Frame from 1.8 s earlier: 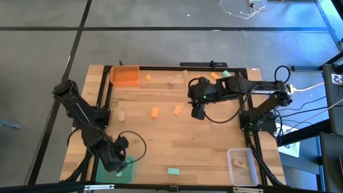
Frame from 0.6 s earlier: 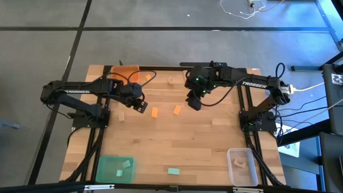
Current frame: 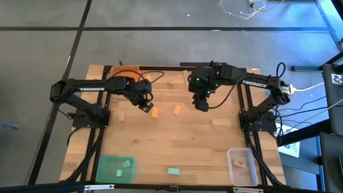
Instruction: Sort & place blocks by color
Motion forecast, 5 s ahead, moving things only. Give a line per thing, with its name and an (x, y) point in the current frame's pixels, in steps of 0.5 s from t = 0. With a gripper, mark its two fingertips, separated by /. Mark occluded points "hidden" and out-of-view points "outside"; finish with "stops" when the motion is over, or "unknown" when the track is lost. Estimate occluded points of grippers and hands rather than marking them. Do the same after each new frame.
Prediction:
robot's left gripper: (144, 105)/(146, 107) (148, 105)/(151, 107) (152, 105)/(154, 106) (151, 104)/(154, 105) (150, 108)/(153, 109) (152, 113)/(156, 113) (152, 111)/(159, 111) (151, 112)/(160, 112) (151, 113)/(160, 114) (152, 111)/(160, 112) (153, 112)/(157, 113)

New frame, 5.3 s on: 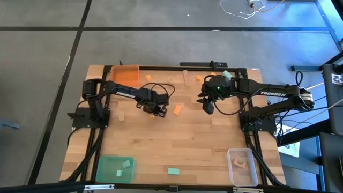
orange rectangular block: (153, 112) (143, 95) (132, 79) (129, 77) (128, 78) (128, 78) (128, 78) (128, 78) hidden hidden hidden
robot's left gripper: (153, 112)/(156, 113) (146, 101)/(150, 102) (132, 80)/(136, 80) (126, 76)/(129, 76) (124, 74)/(130, 74) (134, 76)/(139, 79) (148, 76)/(152, 80) (156, 85)/(158, 90) (158, 94)/(160, 99) (156, 100)/(158, 105) (155, 100)/(157, 105)
robot's right gripper: (197, 101)/(198, 97) (197, 101)/(198, 97) (197, 101)/(198, 97) (197, 101)/(198, 97) (197, 101)/(198, 97) (196, 101)/(198, 96) (196, 101)/(197, 96) (195, 104)/(194, 99) (183, 108)/(181, 103) (180, 106)/(179, 102) (178, 108)/(177, 104)

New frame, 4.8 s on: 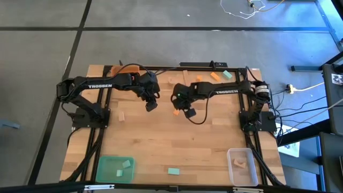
orange rectangular block: (177, 110) (177, 110) hidden hidden hidden (168, 107) (168, 107) hidden hidden hidden (134, 78)
robot's left gripper: (155, 100)/(157, 105) (155, 100)/(157, 105) (155, 100)/(157, 105) (155, 100)/(157, 105) (155, 100)/(156, 105) (163, 96)/(164, 102) (168, 104)/(169, 109) (168, 105)/(168, 111) (166, 106)/(167, 110) (152, 84)/(155, 87) (130, 71)/(133, 72)
robot's right gripper: (178, 106)/(177, 104) (179, 110)/(177, 104) (181, 116)/(181, 110) (173, 115)/(172, 110) (175, 112)/(176, 107) (182, 102)/(184, 97) (193, 87)/(196, 81) stops

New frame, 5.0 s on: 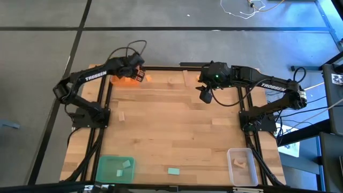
robot's left gripper: (130, 71)/(133, 72) (129, 73)/(133, 75) (130, 74)/(136, 76) (145, 74)/(150, 77) (148, 75)/(152, 78) (146, 75)/(151, 78) (146, 75)/(151, 78) (147, 76)/(152, 80) (150, 79)/(154, 83) stops

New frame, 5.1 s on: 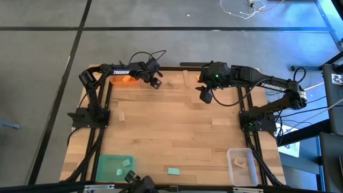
robot's left gripper: (151, 79)/(155, 82) (152, 81)/(155, 83) (144, 78)/(147, 79) (128, 75)/(131, 76) (127, 75)/(133, 77) (132, 81)/(137, 84) (119, 105)/(126, 106) (115, 116)/(122, 116) (115, 117)/(122, 116) (115, 118)/(122, 117) (118, 119)/(123, 118)

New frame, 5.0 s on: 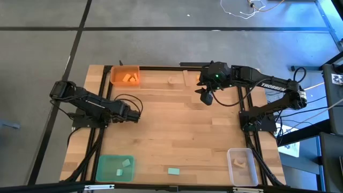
plain wooden block: hidden hidden (153, 103) (161, 107) (164, 109) (166, 109) (167, 108) (167, 108) stops
robot's left gripper: (118, 119)/(123, 118) (128, 115)/(132, 117) (151, 105)/(153, 108) (160, 112)/(160, 115) (163, 111)/(163, 114) (164, 111)/(164, 114) (166, 111)/(165, 113) (167, 109)/(167, 112) (167, 109)/(167, 112) (167, 106)/(166, 112) (164, 97)/(164, 103)
robot's right gripper: (195, 92)/(197, 85) (196, 92)/(197, 85) (189, 100)/(186, 93) (173, 107)/(170, 100) (173, 112)/(169, 105) (172, 112)/(168, 105) (171, 111)/(168, 104) (170, 111)/(167, 104) (170, 110)/(167, 105) (170, 110)/(167, 104) (176, 107)/(174, 102)

